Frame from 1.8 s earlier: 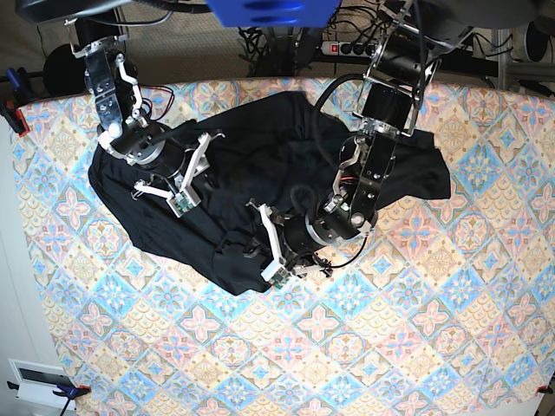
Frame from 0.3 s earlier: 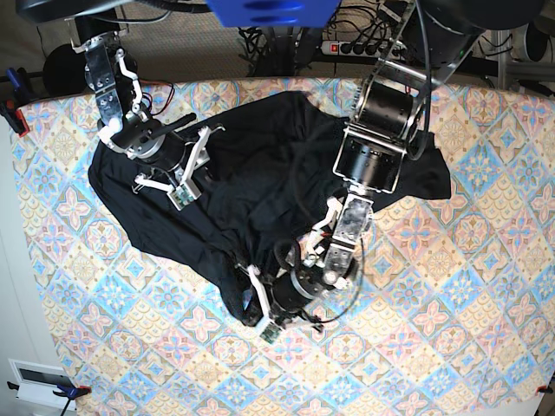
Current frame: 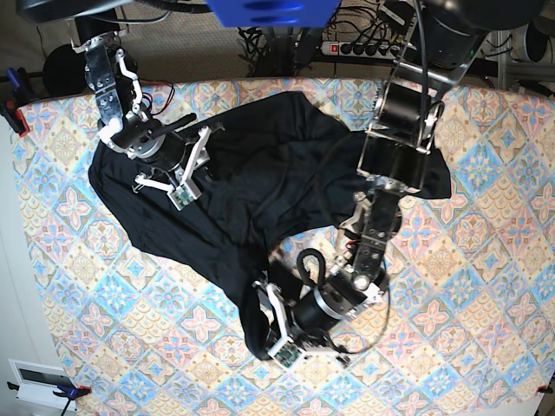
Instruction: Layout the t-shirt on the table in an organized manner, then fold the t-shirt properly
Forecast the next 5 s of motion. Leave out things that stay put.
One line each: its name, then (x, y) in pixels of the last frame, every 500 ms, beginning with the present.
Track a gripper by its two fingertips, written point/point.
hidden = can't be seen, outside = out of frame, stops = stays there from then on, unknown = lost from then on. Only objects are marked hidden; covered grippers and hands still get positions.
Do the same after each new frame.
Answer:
black long-sleeved t-shirt: (254, 189) (254, 187) (257, 189) (257, 189) (257, 189) (258, 190) (271, 190) (276, 190) stops
robot's left gripper: (253, 356)/(252, 356) (328, 312)/(325, 309) (381, 279)/(363, 266) (398, 281)/(380, 280) (352, 274)/(335, 275) (370, 290)/(368, 290) (457, 311)/(456, 312) (456, 283)/(451, 284) (471, 271)/(461, 273) (465, 254)/(455, 256) (464, 251)/(454, 253)
robot's right gripper: (212, 175)/(200, 183) (213, 174)/(200, 182) (213, 173)/(201, 181) (214, 173)/(201, 181) (213, 172)/(201, 180) (213, 174)/(200, 182) (213, 174)/(200, 182) (181, 229)/(169, 236) (185, 247)/(166, 258) (192, 241)/(171, 254) (211, 244)/(190, 258)

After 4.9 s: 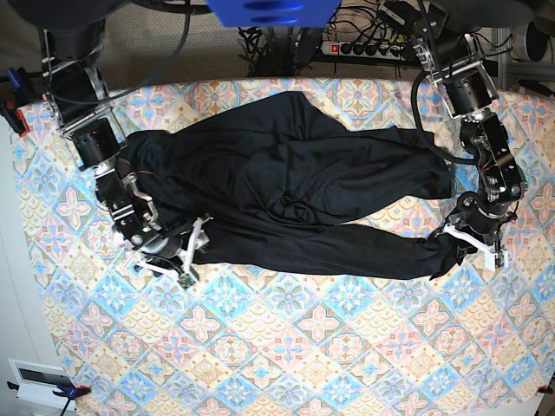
black long-sleeved t-shirt: (279, 190) (281, 190) (273, 194) (248, 204) (232, 212) (231, 212) (235, 215) (265, 227) (298, 243) stops
robot's left gripper: (464, 253)/(454, 255) (458, 250)/(448, 252) (457, 249)/(447, 251) (456, 247)/(446, 248) (425, 233)/(415, 232) (403, 238)/(388, 239) (345, 241)/(341, 240) (432, 326)/(431, 326) (485, 378)/(476, 381) (488, 306)/(472, 310) (448, 249)/(431, 249)
robot's right gripper: (200, 243)/(179, 256) (228, 239)/(209, 251) (188, 255)/(186, 256) (92, 290)/(90, 290) (59, 303)/(52, 303) (79, 273)/(66, 276) (87, 256)/(75, 260) (91, 247)/(79, 251) (112, 231)/(99, 235) (127, 223)/(115, 228) (150, 219)/(137, 224)

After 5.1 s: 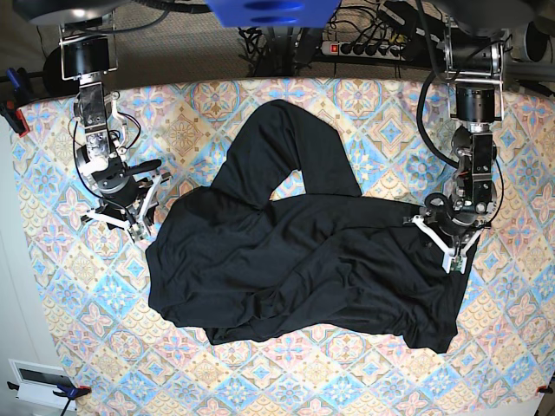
robot's left gripper: (442, 245)/(425, 244) (484, 277)/(483, 277) (453, 256)/(434, 258) (414, 270)/(396, 274) (417, 367)/(416, 367) (477, 392)/(467, 394) (461, 294)/(442, 295) (447, 260)/(428, 261) (422, 275)/(421, 275) (413, 350)/(412, 350) (410, 293)/(394, 297)
robot's right gripper: (147, 219)/(134, 225) (171, 210)/(159, 217) stops

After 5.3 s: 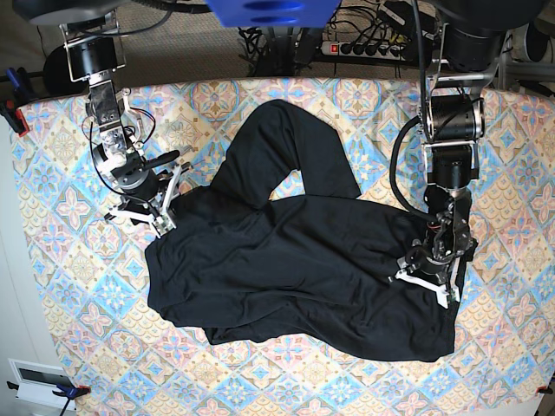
black long-sleeved t-shirt: (302, 250) (302, 250) (302, 251) (302, 251) (302, 251) (302, 251) (302, 251) (302, 251) (302, 251) (298, 253) (290, 258)
robot's left gripper: (419, 279)/(405, 285) (412, 280)/(403, 283) (407, 321)/(403, 323) (422, 391)/(418, 392) (416, 312)/(398, 320) (398, 277)/(379, 285) (403, 286)/(383, 293) (410, 275)/(390, 284) (406, 268)/(387, 277) (385, 317)/(384, 317) (423, 361)/(422, 361)
robot's right gripper: (169, 211)/(157, 218) (169, 211)/(157, 218) (169, 211)/(157, 218) (172, 217)/(159, 225) (172, 217)/(160, 224) (172, 217)/(160, 224) (172, 218)/(159, 225) (171, 218)/(159, 225) (172, 217)/(160, 224) (173, 220)/(161, 227) (177, 226)/(164, 234)

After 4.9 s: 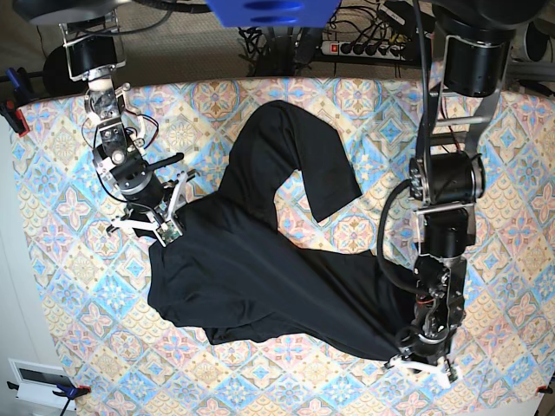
black long-sleeved t-shirt: (290, 257) (290, 259) (290, 259) (290, 259) (290, 259) (291, 258) (308, 252) (324, 246) stops
robot's left gripper: (411, 368)/(410, 369) (446, 325)/(424, 334) (458, 281)/(434, 286) (429, 281)/(405, 280) (445, 280)/(445, 280) (427, 272)/(426, 272) (525, 225)/(525, 225) (534, 181)/(531, 185) (533, 179)/(527, 187) (531, 179)/(525, 187) (525, 182)/(519, 189)
robot's right gripper: (175, 225)/(163, 233) (176, 220)/(164, 227) (177, 219)/(165, 227) (178, 214)/(165, 222) (178, 215)/(165, 223) (177, 215)/(165, 223) (195, 199)/(183, 207) (207, 190)/(196, 199) (197, 207)/(185, 214) (181, 237)/(163, 238) (185, 236)/(169, 234)

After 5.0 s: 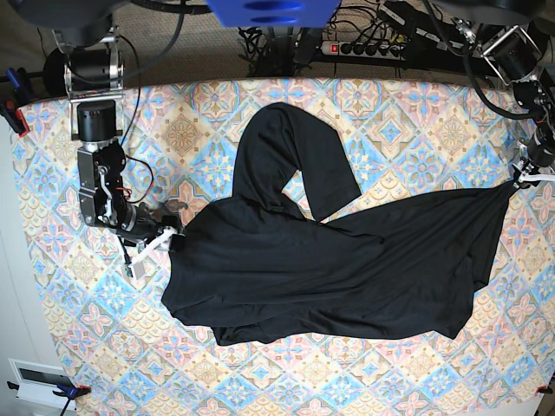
black long-sleeved t-shirt: (324, 246) (324, 246) (311, 244) (277, 238) stops
robot's left gripper: (525, 182)/(519, 189) (526, 189)/(520, 196) (518, 193)/(512, 200) (477, 237)/(469, 241) (407, 279)/(398, 283) (408, 279)/(396, 285) (412, 278)/(398, 285) (398, 278)/(386, 284) (434, 312)/(433, 313) (466, 316)/(457, 322) (442, 273)/(426, 282)
robot's right gripper: (185, 236)/(169, 234) (197, 237)/(185, 236) (137, 240)/(137, 240) (86, 245)/(85, 245) stops

